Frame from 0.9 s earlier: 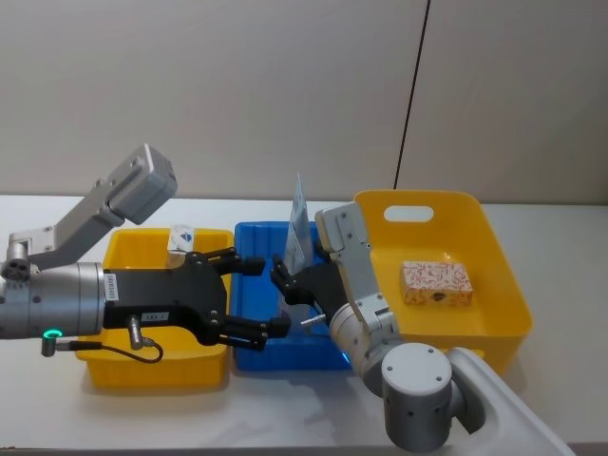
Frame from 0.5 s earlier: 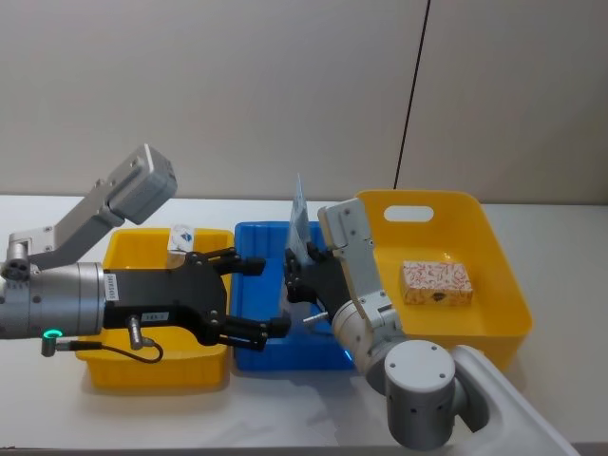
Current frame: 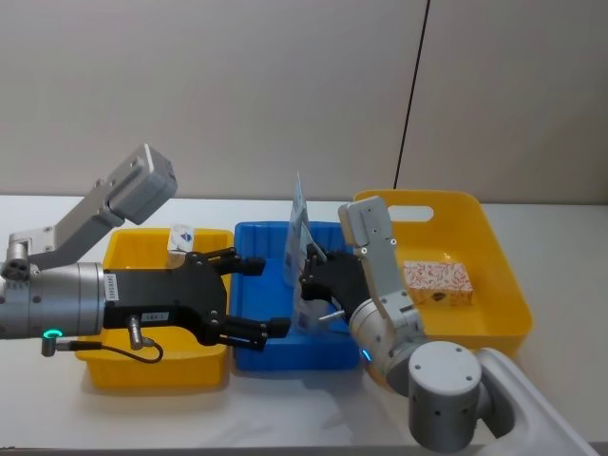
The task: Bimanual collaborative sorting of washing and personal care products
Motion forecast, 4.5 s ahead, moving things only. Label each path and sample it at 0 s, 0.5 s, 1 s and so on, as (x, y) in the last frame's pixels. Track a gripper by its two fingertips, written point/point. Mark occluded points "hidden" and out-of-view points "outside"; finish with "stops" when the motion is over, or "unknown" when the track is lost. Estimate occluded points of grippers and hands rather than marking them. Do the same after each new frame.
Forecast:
white and light blue tube: (311, 282) (308, 265) (308, 210) (347, 221) (387, 232) (424, 250) (449, 294) (465, 320) stops
robot's right gripper: (310, 246)/(312, 245) (314, 218)/(316, 217) (327, 157)/(329, 156) (395, 137)/(397, 137) (430, 165)/(432, 164) (434, 200)/(436, 200) (426, 207)/(449, 202) (403, 183)/(453, 173) (385, 185)/(438, 168) (381, 219)/(429, 191)

